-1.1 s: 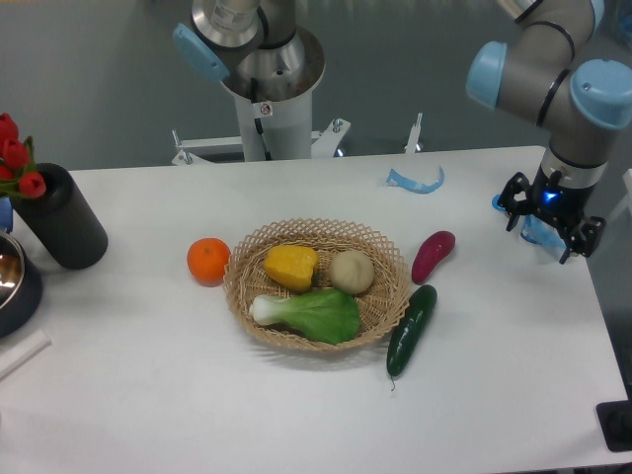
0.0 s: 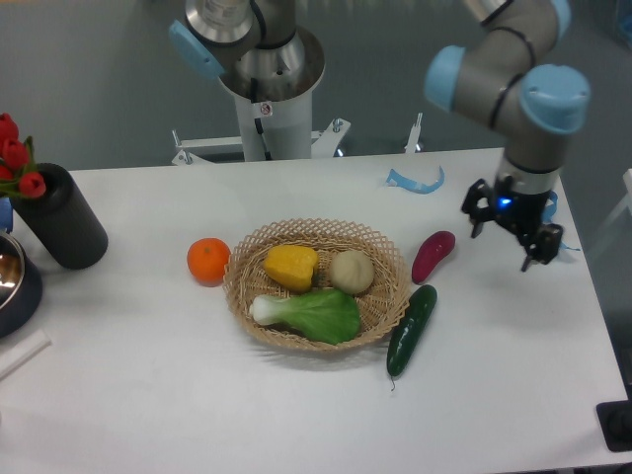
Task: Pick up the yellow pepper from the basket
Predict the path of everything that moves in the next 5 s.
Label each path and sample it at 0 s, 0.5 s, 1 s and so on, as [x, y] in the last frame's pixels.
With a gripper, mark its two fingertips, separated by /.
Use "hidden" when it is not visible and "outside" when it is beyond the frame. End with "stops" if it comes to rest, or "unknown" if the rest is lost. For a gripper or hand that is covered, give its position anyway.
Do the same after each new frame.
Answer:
gripper: [526, 266]/[479, 235] [466, 291]/[419, 261] [388, 313]/[353, 274] [325, 317]/[301, 274] [309, 289]/[293, 244] [325, 279]/[317, 232] [319, 281]/[312, 234] [312, 282]/[306, 235] [309, 291]/[304, 244] [309, 291]/[303, 245] [308, 290]/[302, 250]

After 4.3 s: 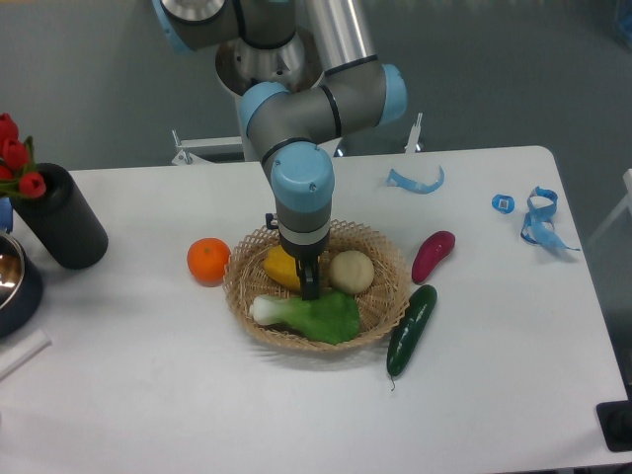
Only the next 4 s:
yellow pepper: [291, 268] [292, 268] [292, 268] [299, 268] [335, 267] [398, 269] [461, 268] [487, 284] [499, 290]
gripper: [309, 291]/[303, 245] [308, 291]/[302, 248] [308, 287]/[301, 252] [314, 282]/[307, 249] [360, 278]/[346, 248] [427, 278]/[403, 251] [500, 270]/[470, 249] [517, 285]/[484, 268] [530, 293]/[496, 276]

